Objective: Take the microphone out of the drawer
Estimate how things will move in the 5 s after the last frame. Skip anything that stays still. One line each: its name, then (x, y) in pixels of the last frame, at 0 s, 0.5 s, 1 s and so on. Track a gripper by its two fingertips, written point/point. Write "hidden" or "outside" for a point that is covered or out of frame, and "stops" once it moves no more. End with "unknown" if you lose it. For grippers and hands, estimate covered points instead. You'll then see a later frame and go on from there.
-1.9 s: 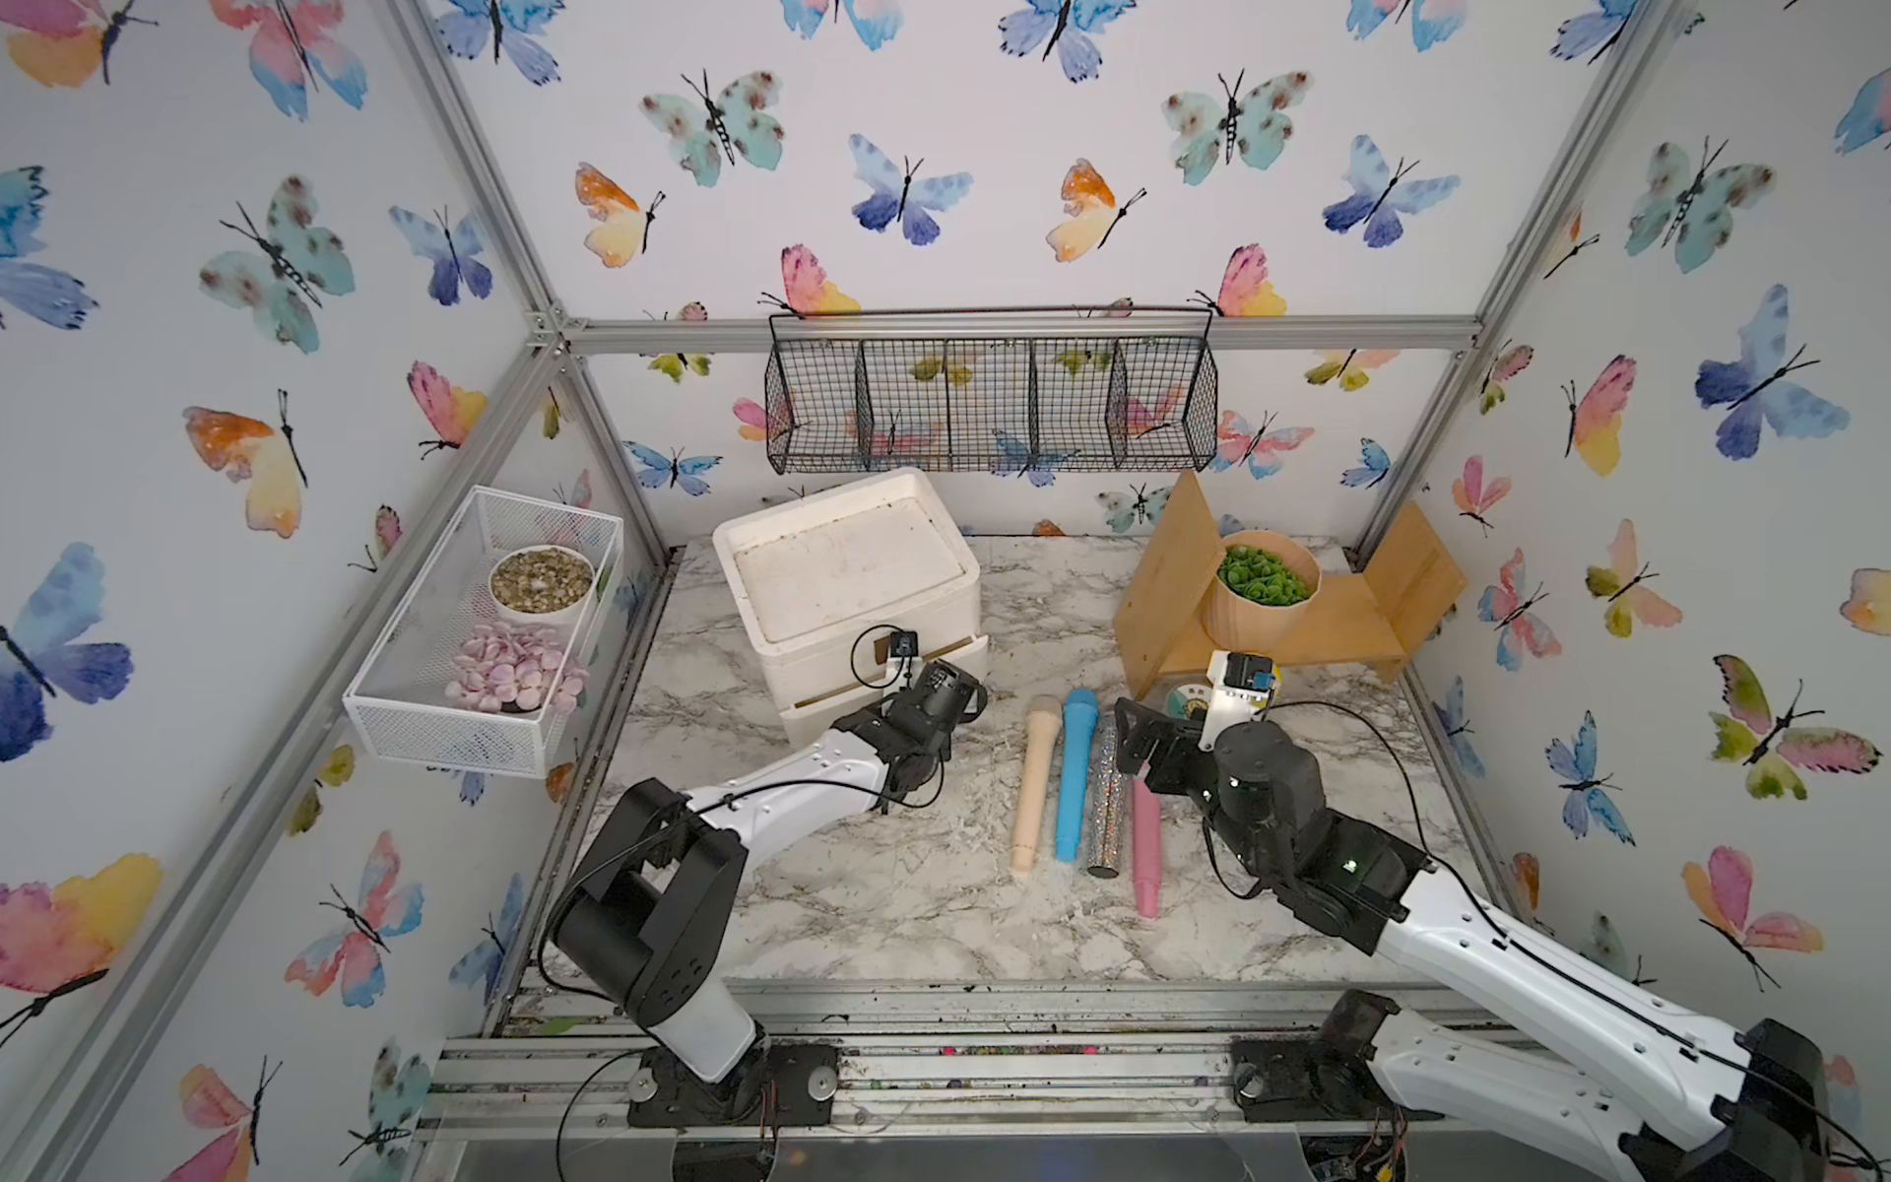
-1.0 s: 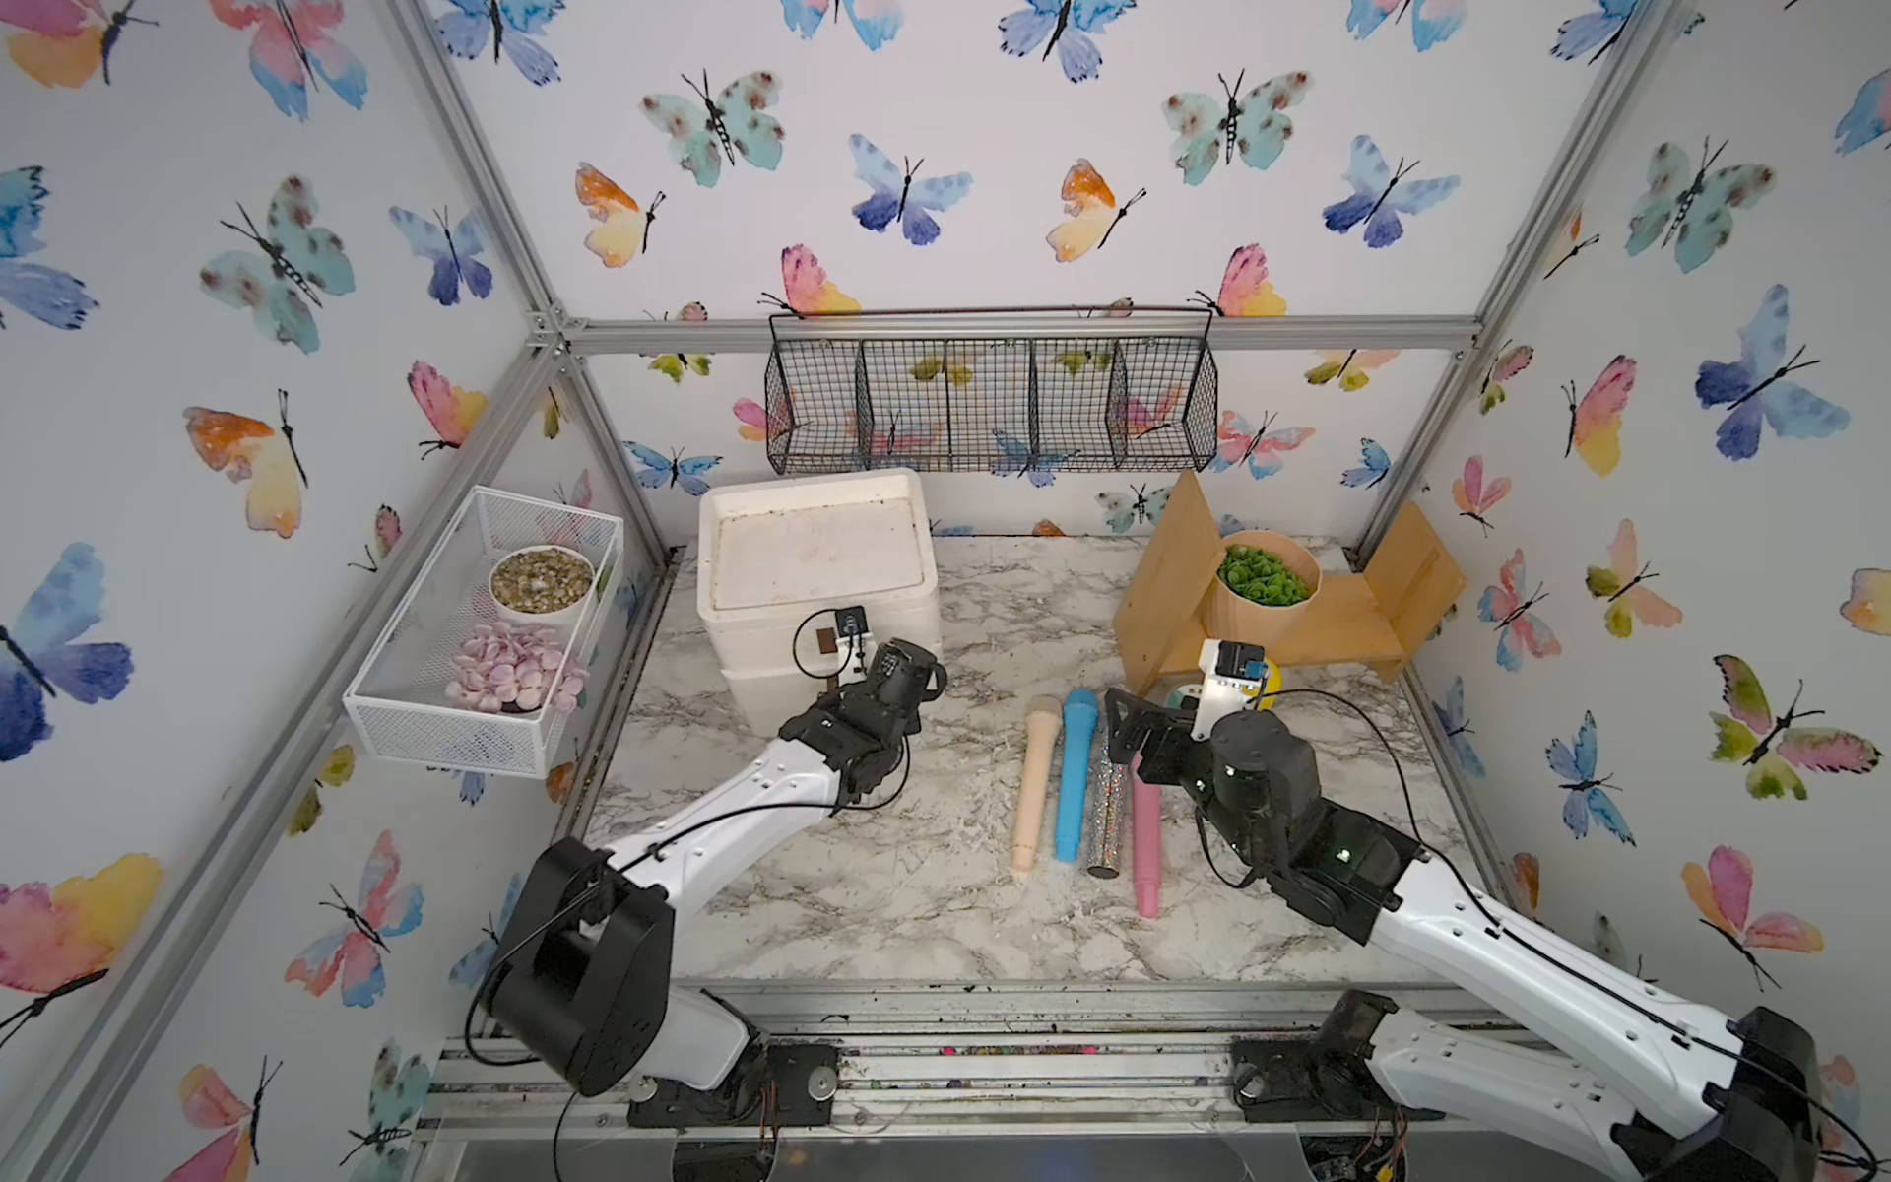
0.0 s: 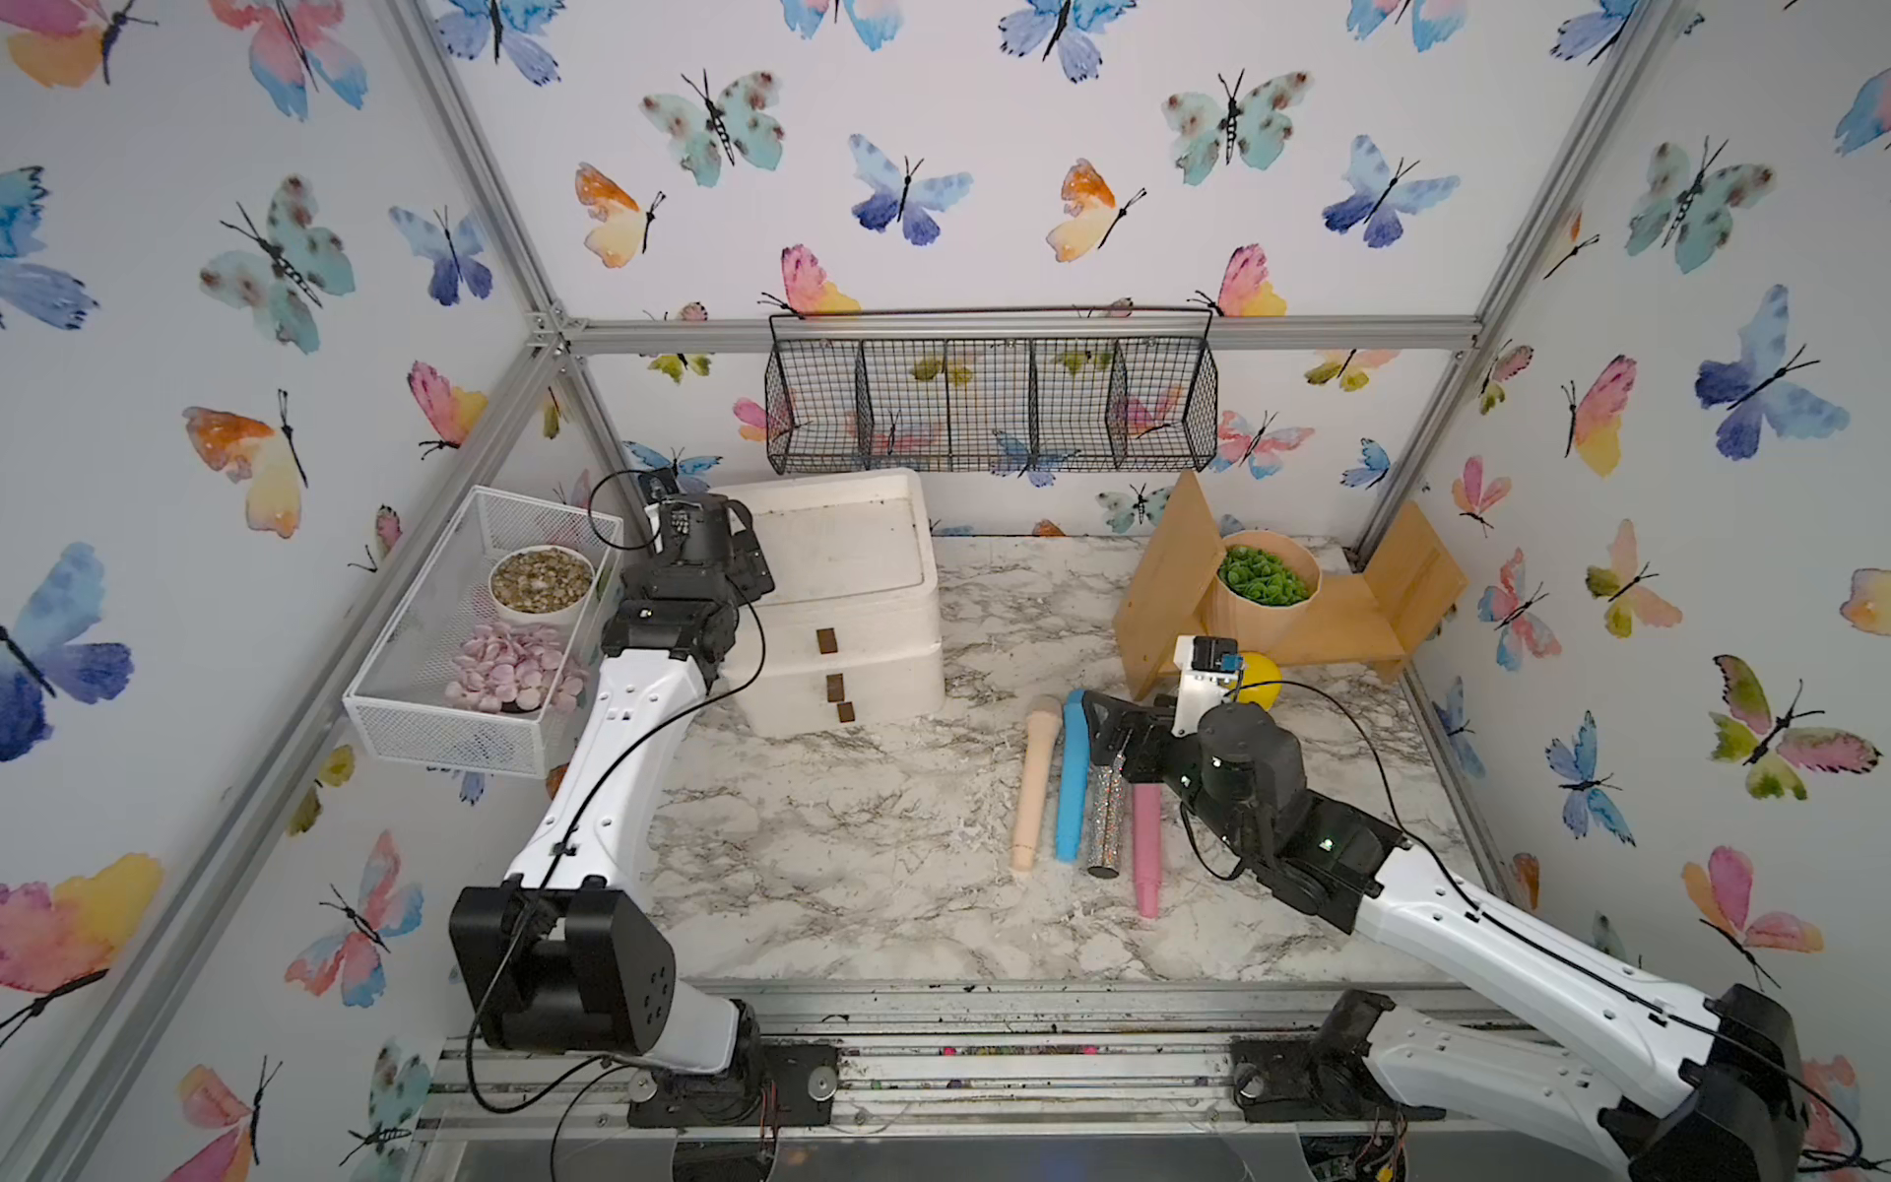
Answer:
white drawer cabinet: (824, 600) (824, 600) (824, 600) (836, 605) (868, 613) stops
white drawer with brown handle: (839, 694) (839, 694) (839, 694) (856, 699) (891, 710) stops
robot's left gripper: (662, 576)/(740, 551) (666, 591)/(717, 574) (692, 572)/(732, 559) (715, 581)/(732, 576) (757, 600)/(772, 594) (771, 603)/(785, 597) (776, 607)/(790, 600) (760, 615)/(773, 607) stops
robot's right gripper: (1084, 696)/(1154, 700) (1084, 696)/(1155, 699) (1086, 699)/(1158, 701) (1074, 704)/(1147, 702) (1038, 731)/(1100, 723) (979, 764)/(1006, 760) (930, 697)/(943, 698) (907, 685)/(919, 688) (925, 717)/(941, 722) (908, 716)/(931, 725) (904, 715)/(913, 719)

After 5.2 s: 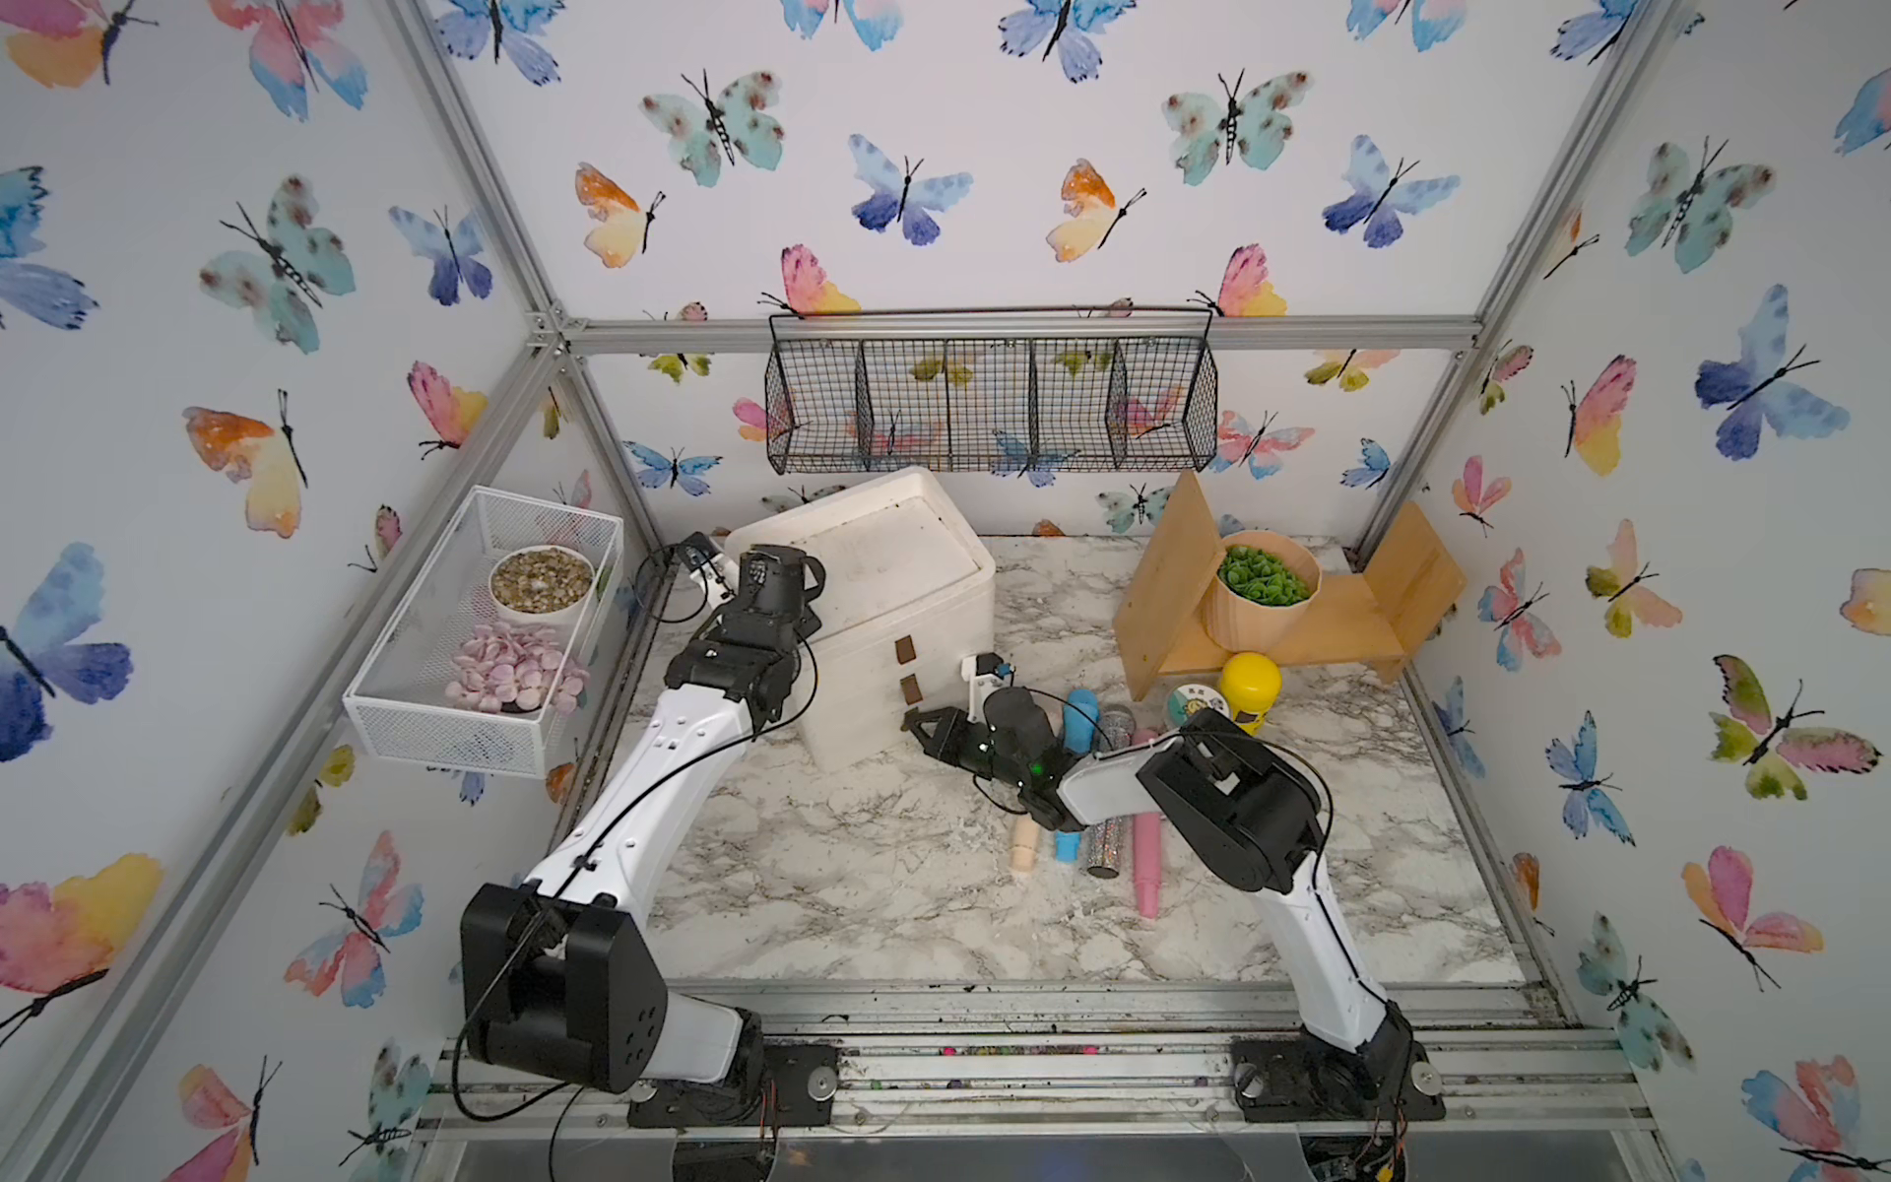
white drawer with brown handle: (898, 706) (907, 727) (920, 740) (931, 751) stops
purple microphone: hidden (904, 721) (924, 734) (939, 745) stops
mint green microphone: hidden (883, 715) (902, 725) (916, 733) stops
robot's right gripper: (906, 719)/(908, 720) (932, 751)/(934, 751) (966, 794)/(968, 794) (974, 803)/(990, 805) (956, 692)/(987, 701) (942, 719)/(974, 732) (935, 718)/(968, 733) (938, 719)/(971, 736) stops

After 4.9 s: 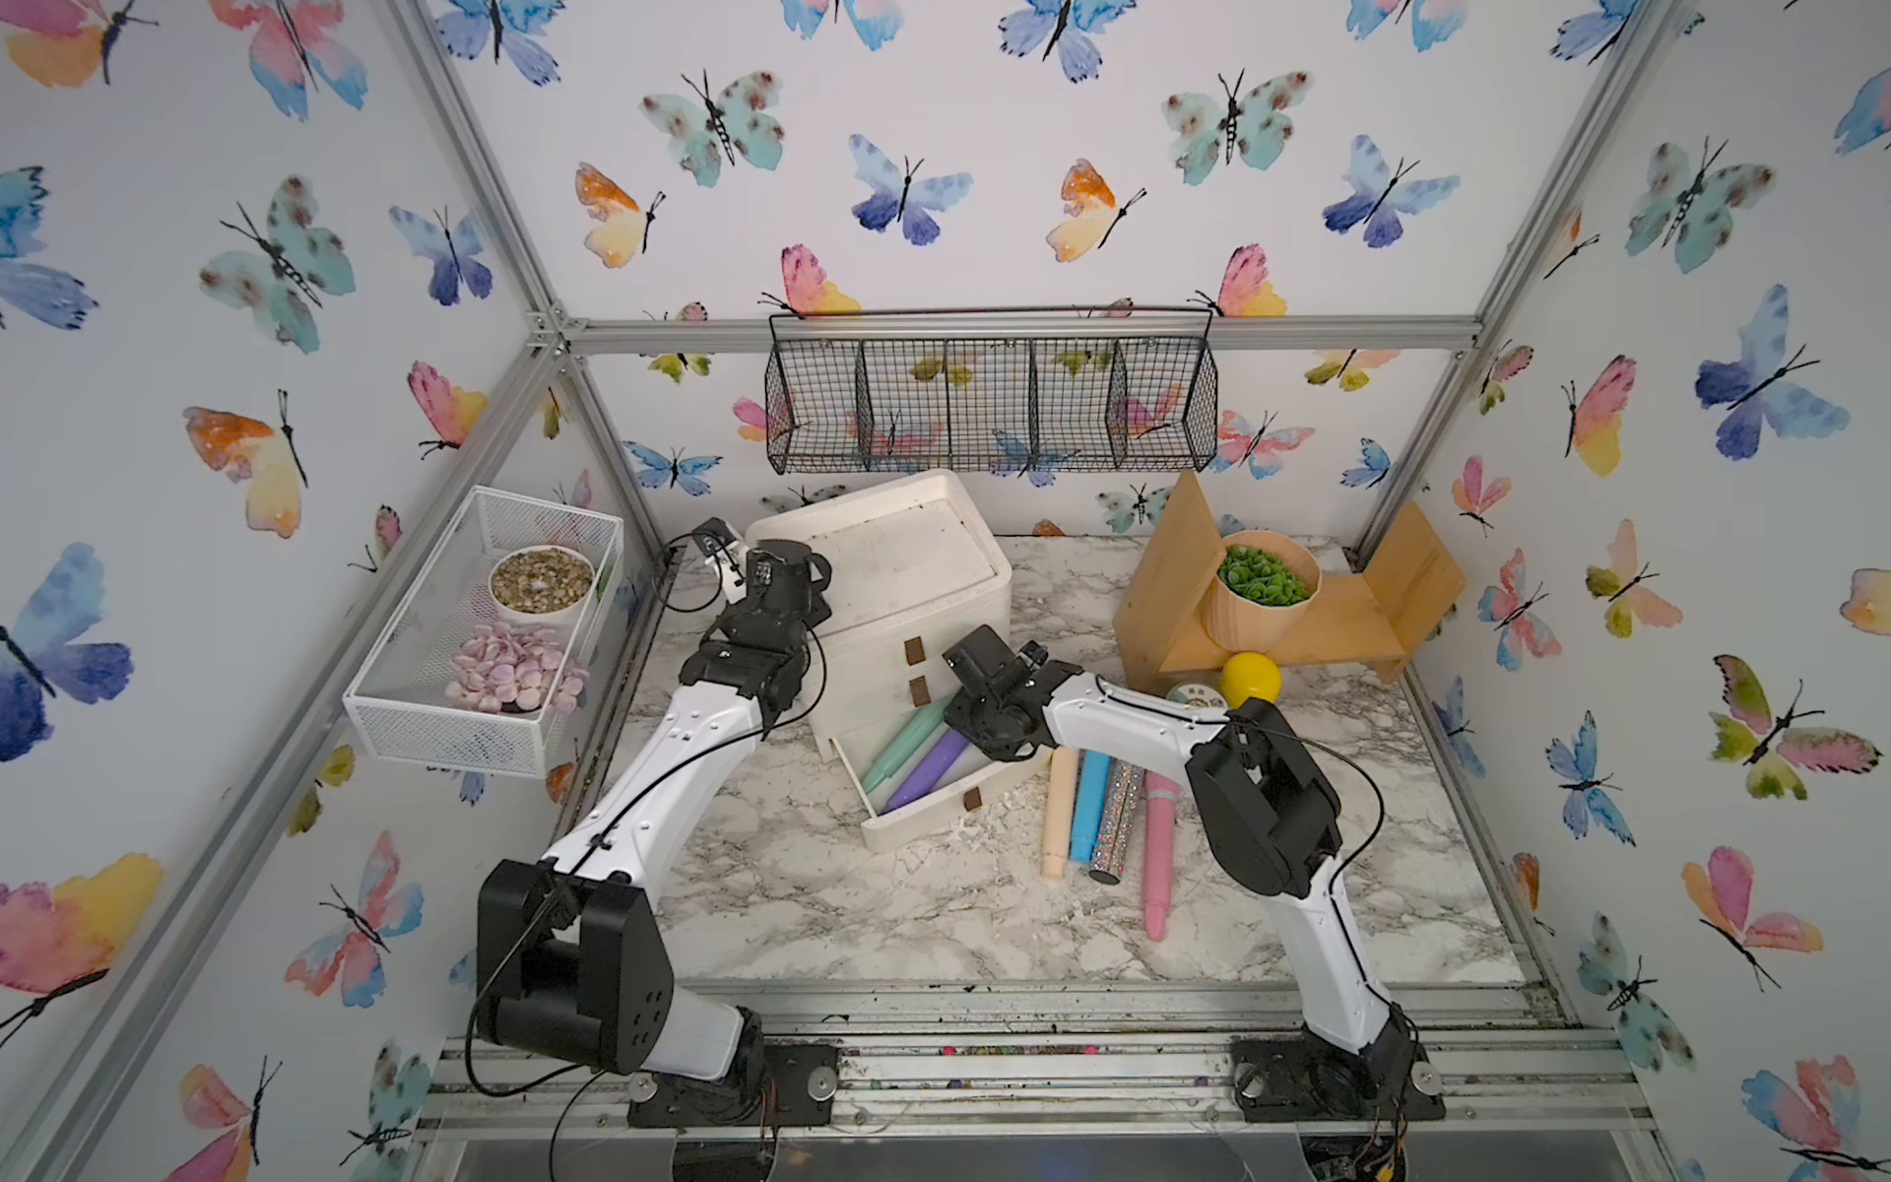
purple microphone: (945, 751) (942, 751) (935, 751) (933, 737) (965, 730) (1052, 735) (1158, 758) (1219, 818) (1202, 846) stops
robot's right gripper: (952, 715)/(975, 733) (955, 711)/(976, 732) (960, 703)/(977, 727) (962, 686)/(978, 711) (981, 668)/(1002, 688) (1040, 680)/(1069, 687) (1129, 704)/(1164, 702) (1207, 769)/(1239, 774) (1182, 799)/(1212, 804) stops

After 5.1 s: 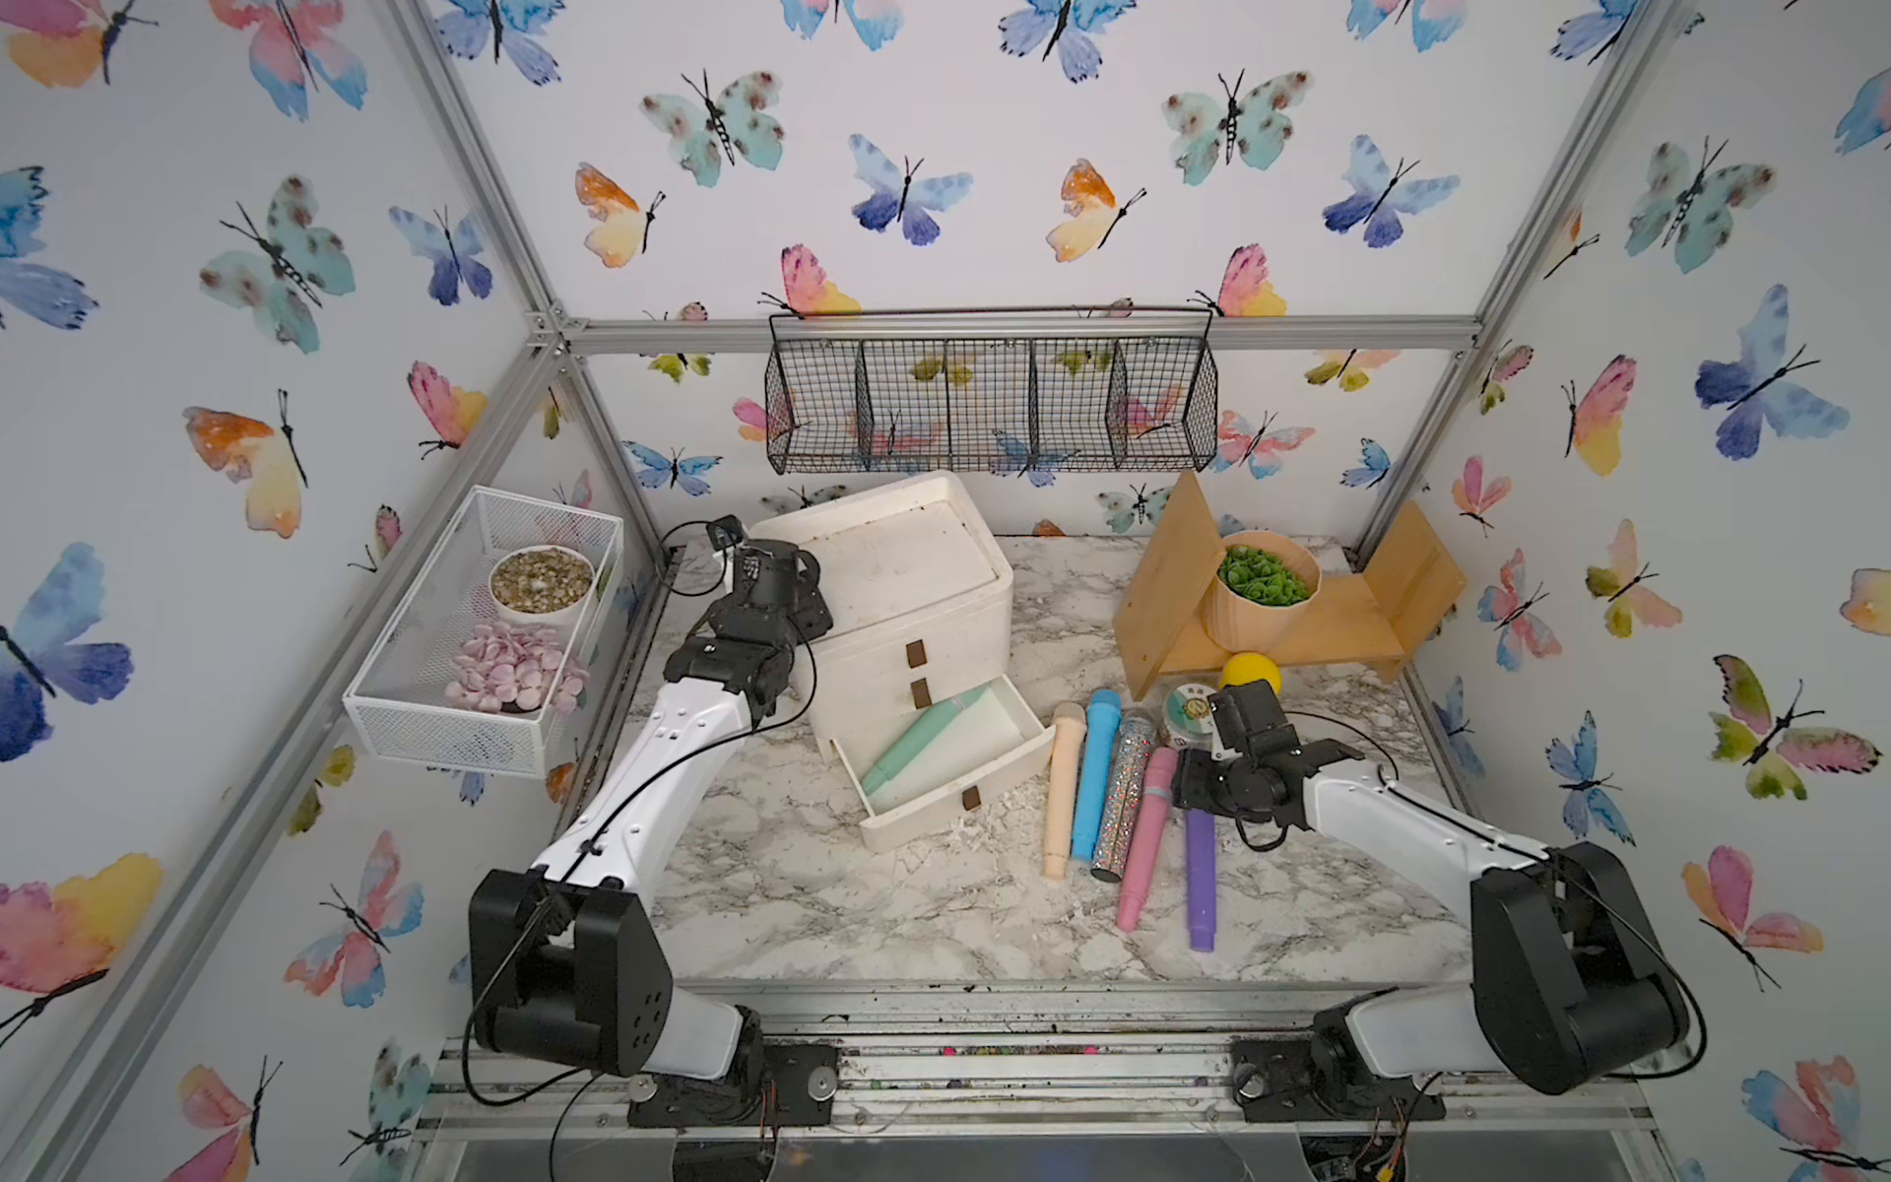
robot's left gripper: (748, 612)/(805, 590) (744, 608)/(807, 594) (801, 686)/(860, 686) (892, 745)/(944, 762) (884, 745)/(933, 768) (900, 729)/(944, 753) (907, 734)/(945, 756) (909, 753)/(932, 766) (903, 751)/(926, 769) (918, 757)/(935, 776) (915, 737)/(932, 756)
robot's right gripper: (1172, 784)/(1219, 794) (1165, 716)/(1219, 728) (1102, 686)/(1149, 706) (1093, 695)/(1130, 718) stops

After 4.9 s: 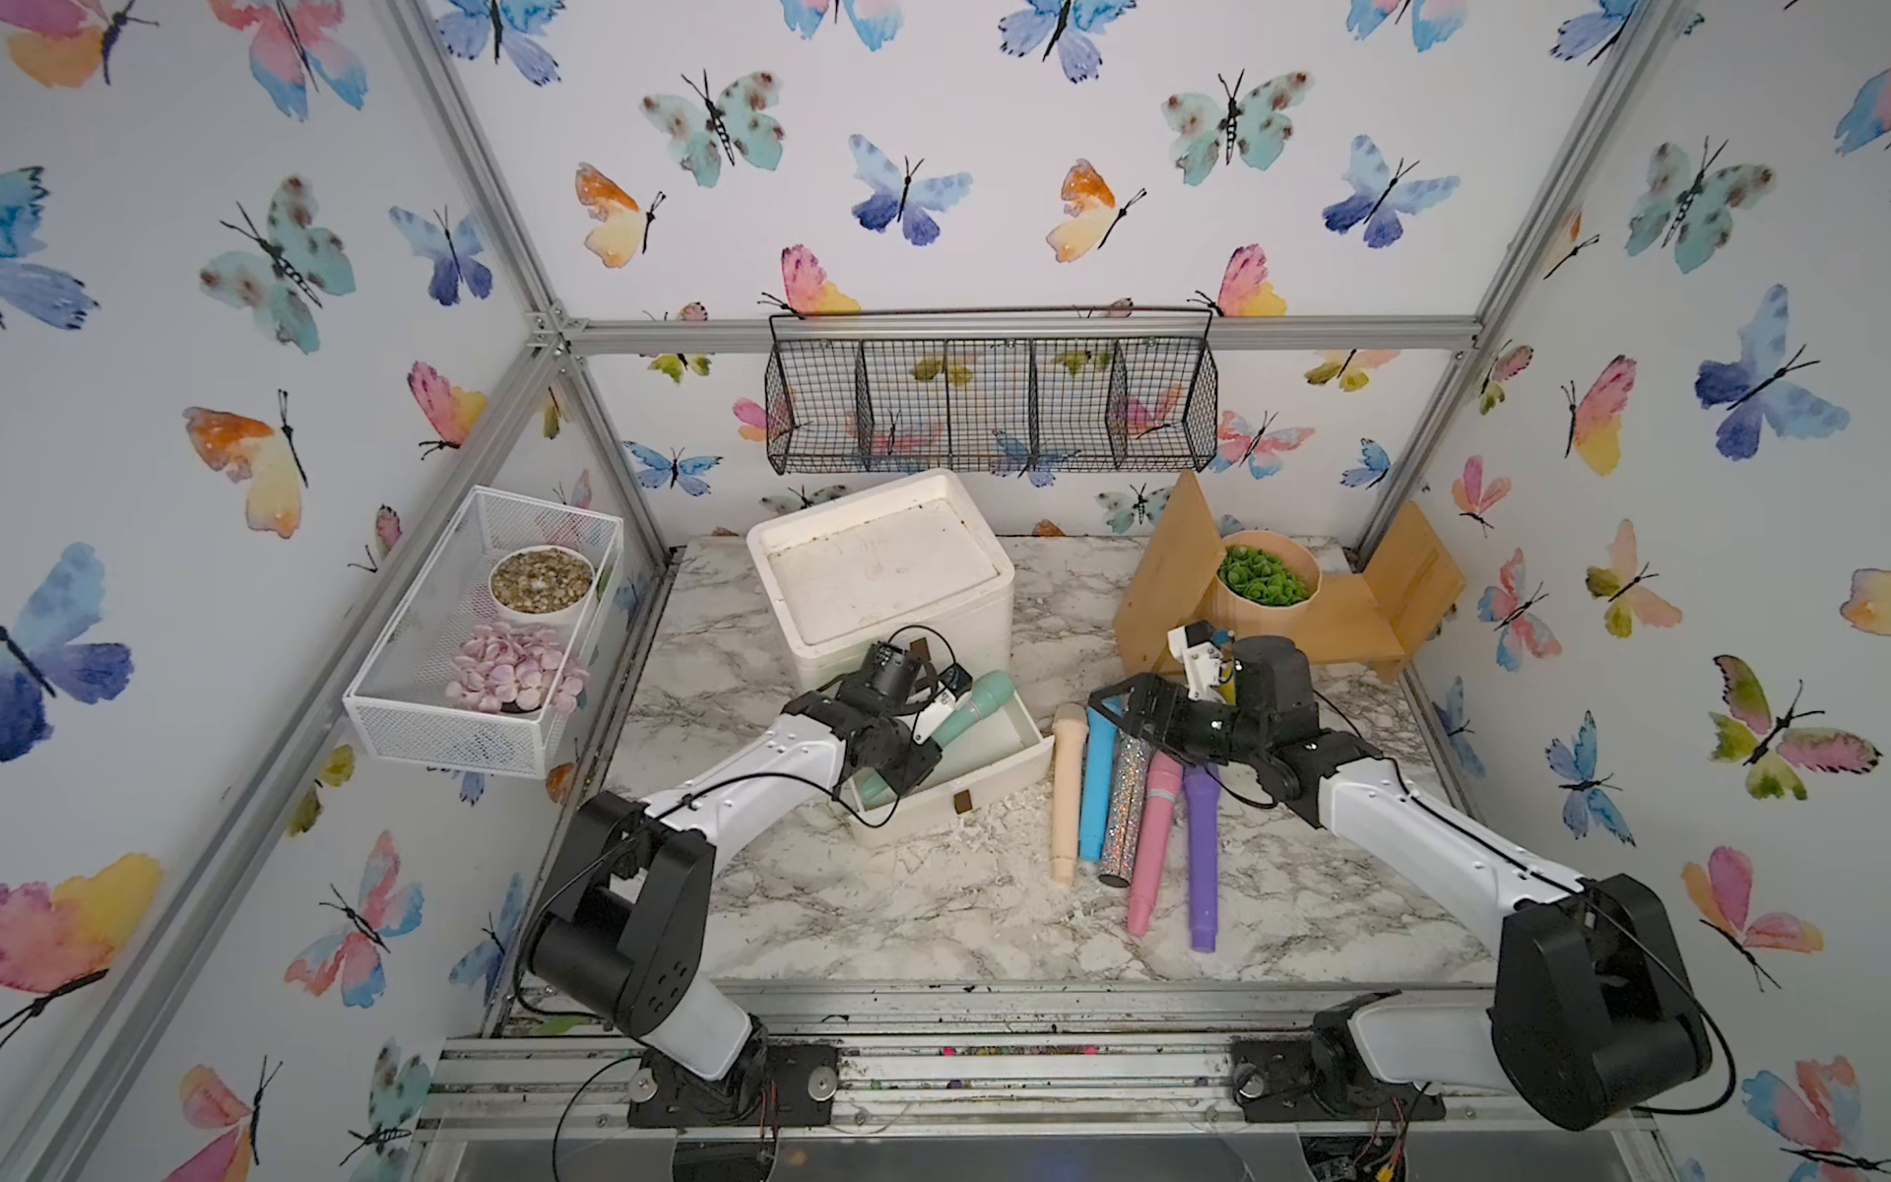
mint green microphone: (937, 736) (947, 707) (994, 689) (1047, 715) (1065, 719) (1129, 739) (1194, 759) (1265, 798) (1247, 824) stops
robot's left gripper: (915, 743)/(932, 762) (922, 725)/(943, 741) (981, 719)/(1002, 727) (1032, 741)/(1052, 749) (1034, 740)/(1065, 752) (990, 721)/(1055, 733) (956, 719)/(1023, 719) (939, 721)/(1007, 718) (914, 726)/(981, 717) stops
robot's right gripper: (1090, 700)/(1128, 724) (1099, 676)/(1132, 693) (1065, 692)/(1097, 700) (1029, 698)/(1056, 704) (1034, 690)/(1047, 692) (1084, 681)/(1108, 681) (1172, 737)/(1204, 737) (1250, 771)/(1282, 779) (1232, 803)/(1262, 810) (1217, 810)/(1253, 819) (1215, 797)/(1256, 808)

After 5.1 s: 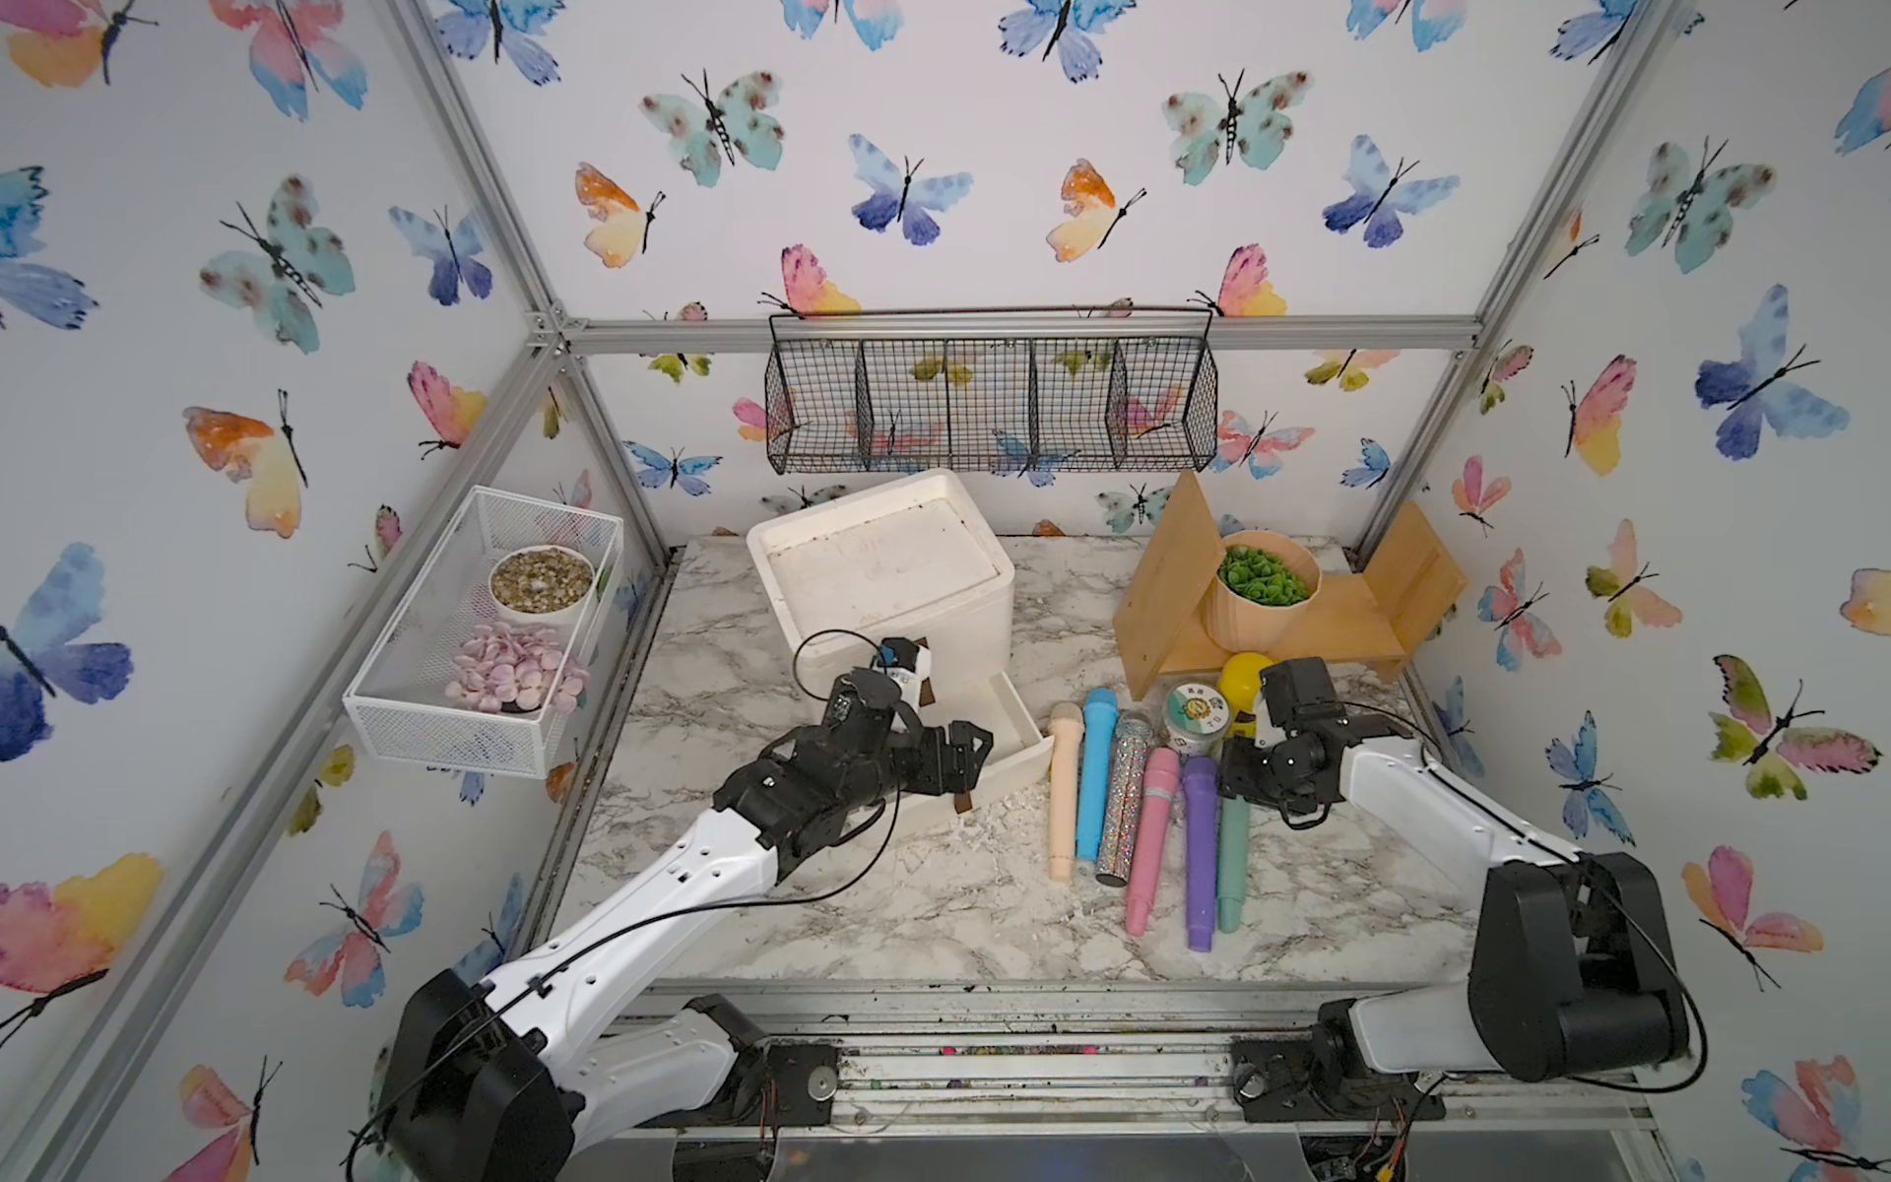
white drawer with brown handle: (942, 754) (942, 754) (942, 754) (941, 752) (933, 739) (919, 717) stops
robot's left gripper: (928, 735)/(992, 741) (1022, 834)/(1024, 835) (984, 834)/(986, 835) (972, 806)/(973, 806) (965, 773)/(967, 774) (939, 735)/(941, 736) (931, 723)/(933, 724) (902, 734)/(927, 740) (770, 750)/(853, 745) (711, 763)/(789, 750) (715, 754)/(791, 741)
robot's right gripper: (1216, 781)/(1259, 792) (1199, 704)/(1244, 718) (1161, 692)/(1203, 714) (1159, 695)/(1199, 717) (1158, 702)/(1198, 723) (1159, 703)/(1199, 724) (1196, 705)/(1256, 732) (1275, 755)/(1357, 781) (1265, 755)/(1347, 771) (1263, 725)/(1346, 736) (1237, 727)/(1315, 732)

